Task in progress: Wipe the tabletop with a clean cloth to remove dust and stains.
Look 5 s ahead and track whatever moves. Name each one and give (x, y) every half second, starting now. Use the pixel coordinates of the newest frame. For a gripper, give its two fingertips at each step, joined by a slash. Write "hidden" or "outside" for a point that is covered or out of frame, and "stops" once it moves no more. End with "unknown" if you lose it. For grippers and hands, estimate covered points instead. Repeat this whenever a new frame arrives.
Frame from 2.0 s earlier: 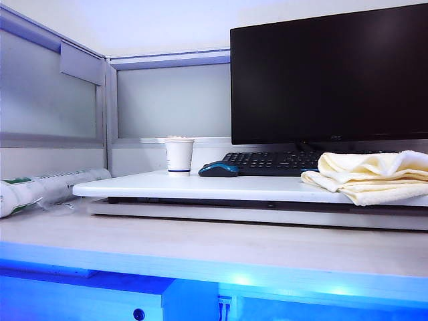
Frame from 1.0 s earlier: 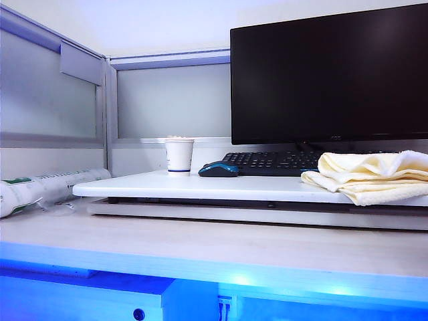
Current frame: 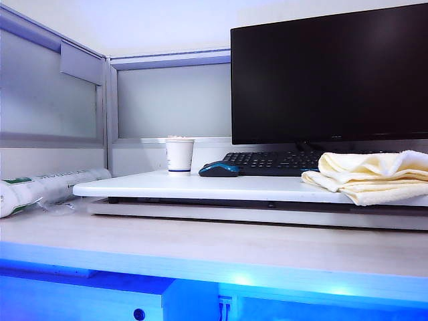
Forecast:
pale yellow cloth: (373, 177) (373, 177) (373, 177) (373, 177) (373, 177) (373, 177) (368, 177) (324, 178) (235, 177) (208, 176) (283, 174)
robot's right gripper: outside outside (418, 10)/outside (403, 72)/outside (387, 105)/outside (387, 163)/outside (393, 182)/(408, 187) (331, 185)/(334, 186) (250, 180)/(253, 181) (228, 181)/(230, 183) (296, 180)/(299, 180)

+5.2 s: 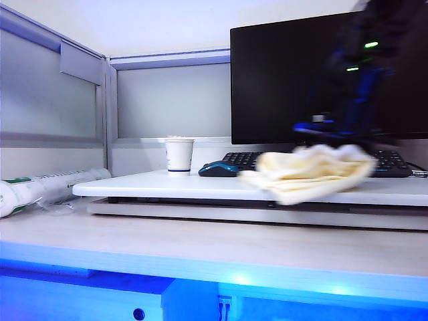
pale yellow cloth: (310, 173) (391, 177) (403, 179) (344, 176) (263, 172) (198, 172) (183, 176) (220, 172) (253, 169) (297, 170) (357, 171)
robot's right gripper: (328, 179)/(332, 180) outside outside (354, 162)/(358, 163) (276, 168)/(279, 169) (201, 161)/(204, 162) (201, 173)/(204, 175) (241, 170)/(244, 171) (268, 170)/(271, 171) (312, 170)/(315, 170) (388, 168)/(391, 168)

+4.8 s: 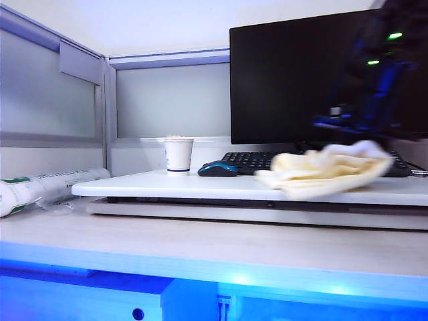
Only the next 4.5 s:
pale yellow cloth: (326, 171) (393, 171) (392, 169) (388, 174) (381, 176) stops
robot's right gripper: (344, 172)/(347, 173) outside (427, 154)/outside (396, 143)/outside (386, 87)/outside (402, 11)/outside outside outside outside outside

